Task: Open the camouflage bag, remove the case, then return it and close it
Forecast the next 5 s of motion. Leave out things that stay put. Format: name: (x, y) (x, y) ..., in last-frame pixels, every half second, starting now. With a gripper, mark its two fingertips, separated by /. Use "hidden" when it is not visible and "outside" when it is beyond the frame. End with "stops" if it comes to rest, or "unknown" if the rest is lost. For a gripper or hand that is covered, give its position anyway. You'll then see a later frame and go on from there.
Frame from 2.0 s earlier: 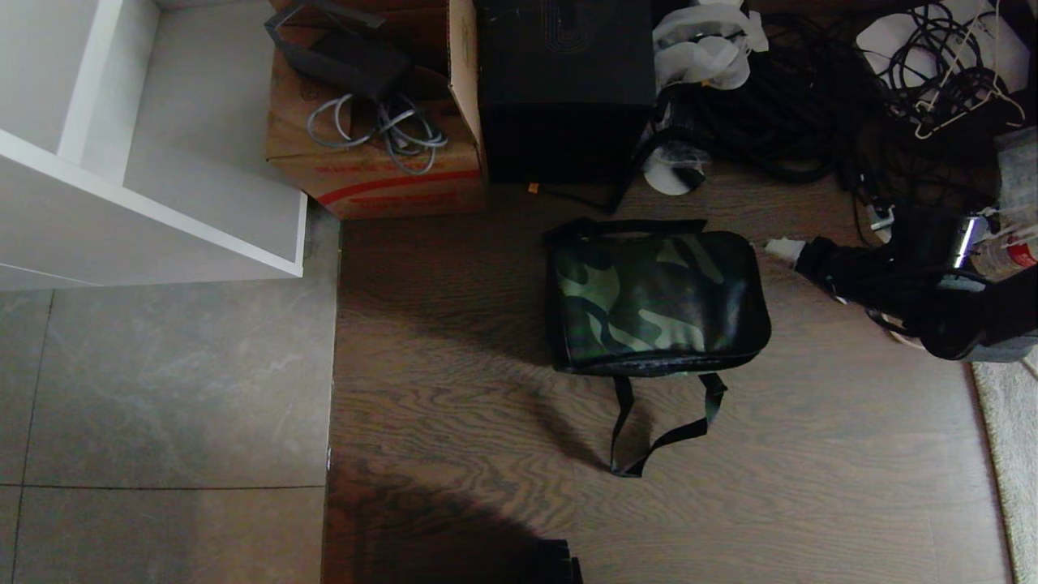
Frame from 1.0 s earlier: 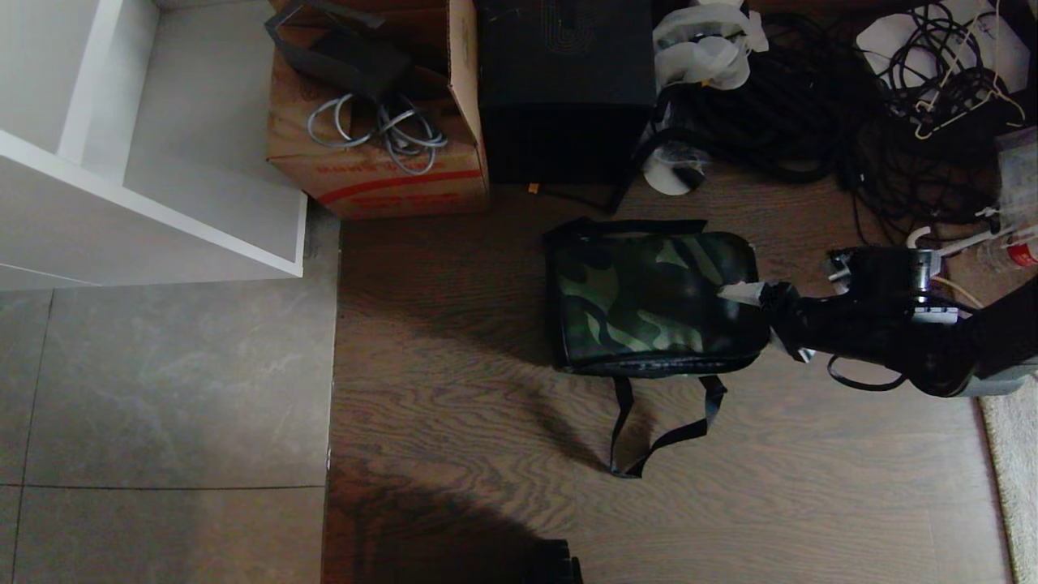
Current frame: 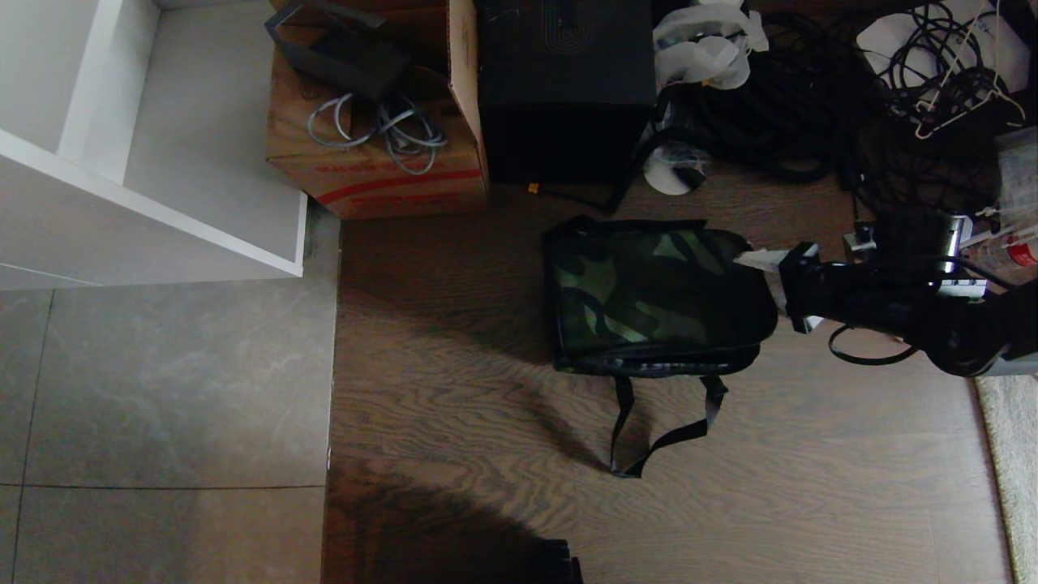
camouflage bag with red lining: (657, 298) (657, 297) (657, 295) (659, 294) (660, 292) (657, 252) stops
robot gripper: (731, 260)/(738, 268) (738, 252)/(743, 258) (744, 241)/(748, 249) (750, 208)/(750, 246) (756, 175)/(753, 243) (783, 114)/(762, 176) (785, 120)/(771, 182) (836, 221)/(831, 266) (895, 335)/(898, 360) (942, 427)/(952, 436) outside

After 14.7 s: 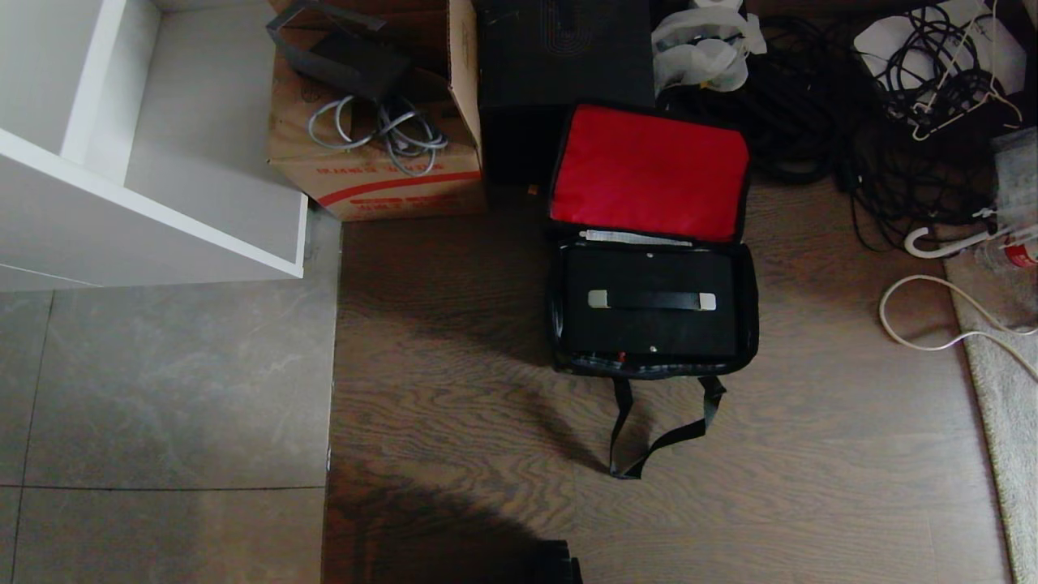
robot gripper: outside outside outside outside outside outside outside outside outside (864, 408)/(871, 416) (761, 365)/(776, 360)

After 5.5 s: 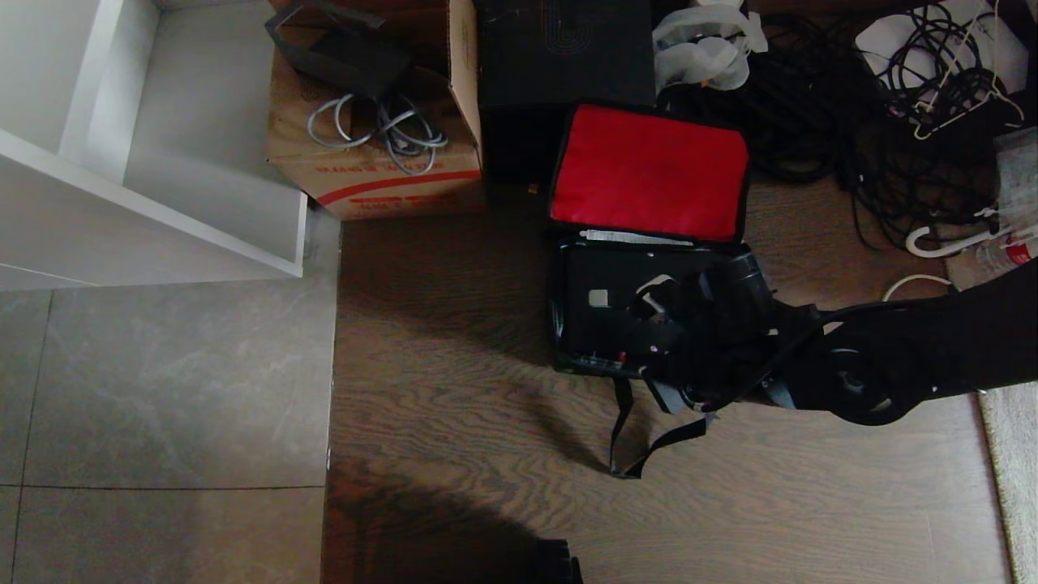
robot gripper: (650, 320)/(675, 300) (620, 311)/(672, 264) (610, 330)/(671, 261) (612, 328)/(678, 255) (611, 336)/(676, 264) (602, 329)/(672, 258) (602, 299)/(677, 229) (603, 285)/(691, 216) (603, 287)/(692, 219) (601, 297)/(681, 235) (584, 316)/(661, 265)

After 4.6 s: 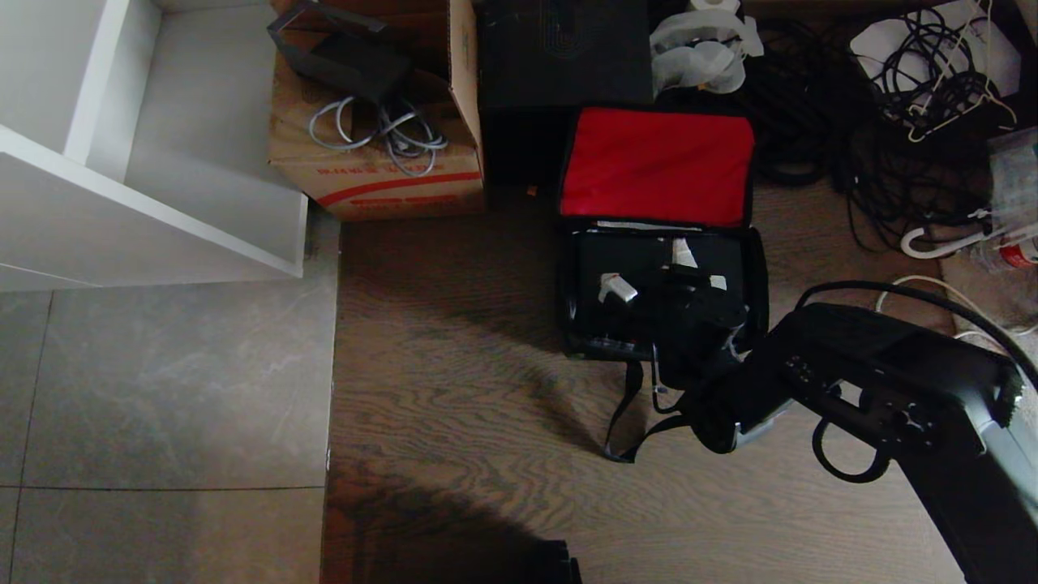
camouflage bag with red lining: (660, 240) (654, 249) (631, 275) (618, 300) (618, 308) (618, 308) (617, 306) (616, 305) (618, 302) (626, 294) (621, 283)
black case with handle: (662, 287) (654, 297) (632, 316) (620, 328) (619, 328) (618, 327) (618, 325) (618, 323) (619, 320) (628, 310) (624, 294)
robot gripper: (600, 300)/(678, 240) (581, 320)/(657, 272) (555, 347)/(630, 297) (544, 363)/(620, 302) (544, 363)/(619, 290) (543, 357)/(617, 284) (542, 351)/(617, 290) (542, 346)/(618, 295) (543, 342)/(619, 291) (550, 323)/(630, 277) (547, 308)/(631, 263)

